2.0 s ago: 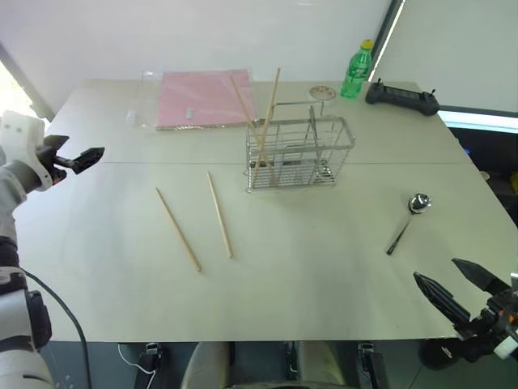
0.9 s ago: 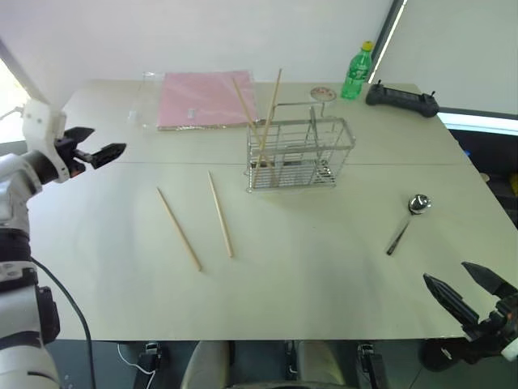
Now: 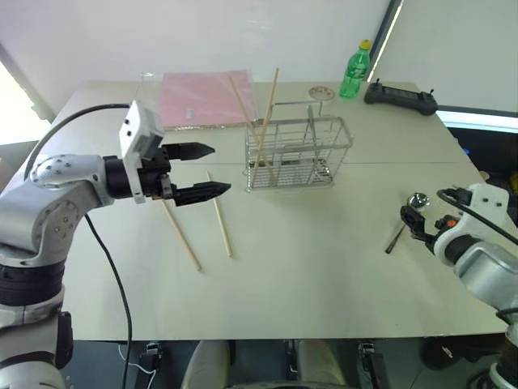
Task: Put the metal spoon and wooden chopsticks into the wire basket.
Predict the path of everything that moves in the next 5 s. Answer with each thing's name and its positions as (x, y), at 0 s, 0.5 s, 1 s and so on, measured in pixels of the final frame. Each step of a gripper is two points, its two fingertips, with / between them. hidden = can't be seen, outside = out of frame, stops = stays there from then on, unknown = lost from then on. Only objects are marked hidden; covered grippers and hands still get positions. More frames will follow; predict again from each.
metal spoon: (407, 221) (407, 221) (401, 217) (396, 216) (391, 215) (401, 177) (430, 79) (355, 62) (312, 130) (308, 135) (309, 136)
left gripper: (215, 150)/(231, 186) (229, 155)/(244, 193) (235, 158)/(250, 199) (235, 160)/(251, 200) (235, 158)/(251, 198) (235, 137)/(252, 178) (236, 108)/(255, 148) (235, 104)/(253, 143) (234, 101)/(253, 142) (222, 95)/(243, 134) (181, 93)/(205, 120)
right gripper: (402, 207)/(437, 203) (401, 199)/(433, 201) (393, 208)/(421, 203) (391, 208)/(411, 207) (389, 207)/(396, 207) (398, 168)/(404, 168) (425, 73)/(432, 72) (353, 53)/(360, 53) (310, 94)/(318, 92) (342, 91)/(372, 81) (369, 126)/(395, 104)

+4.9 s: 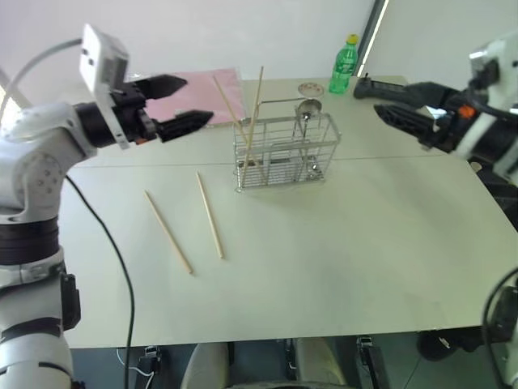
metal spoon: (308, 135) (316, 137) (316, 137) (316, 137) (316, 137) (316, 137) (316, 137) (317, 137) (323, 138) stops
wooden chopstick: (170, 232) (176, 229) (176, 229) (176, 229) (179, 229) (180, 229) (180, 229) (179, 229) (180, 208) (193, 106) (242, 49)
wooden chopstick: (211, 216) (219, 213) (219, 213) (219, 213) (219, 213) (219, 213) (219, 213) (220, 213) (225, 211) stops
left gripper: (188, 81)/(215, 114) (154, 140)/(168, 143) (151, 175)/(172, 182) (168, 178)/(194, 181) (162, 161)/(188, 162) (148, 171)/(176, 169) (146, 181)/(172, 178) (145, 190)/(167, 188) (154, 173)/(159, 172) (170, 65)/(176, 65) (231, 0)/(236, 0)
right gripper: (374, 107)/(404, 87) (347, 204)/(359, 174) (337, 207)/(351, 179) (333, 220)/(348, 192) (331, 217)/(347, 191) (332, 220)/(347, 193) (333, 231)/(347, 204) (332, 230)/(348, 204) (334, 230)/(350, 204) (335, 231)/(353, 207) (335, 231)/(355, 209)

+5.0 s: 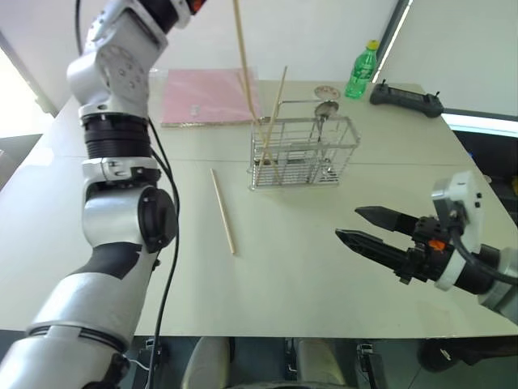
wooden chopstick: (242, 49) (277, 81) (280, 125) stops
wooden chopstick: (225, 211) (225, 211) (225, 211) (225, 211) (225, 211) (225, 211) (225, 211) (215, 163) (197, 82) (229, 26) (282, 77)
left gripper: (231, 0)/(236, 0) (283, 18)/(289, 20) (276, 38)/(303, 48) (194, 6)/(226, 8) (178, 122)/(207, 123) (194, 167)/(220, 169) (209, 178)/(225, 178) (203, 131)/(208, 131) (181, 49)/(187, 49) (216, 1)/(222, 1) (285, 6)/(291, 7)
right gripper: (335, 231)/(355, 209) (338, 220)/(360, 203) (340, 212)/(363, 194) (340, 215)/(361, 197) (336, 221)/(356, 200) (331, 223)/(351, 202) (328, 223)/(349, 203) (327, 223)/(349, 205) (327, 225)/(348, 206) (326, 227)/(348, 207) (331, 224)/(354, 207)

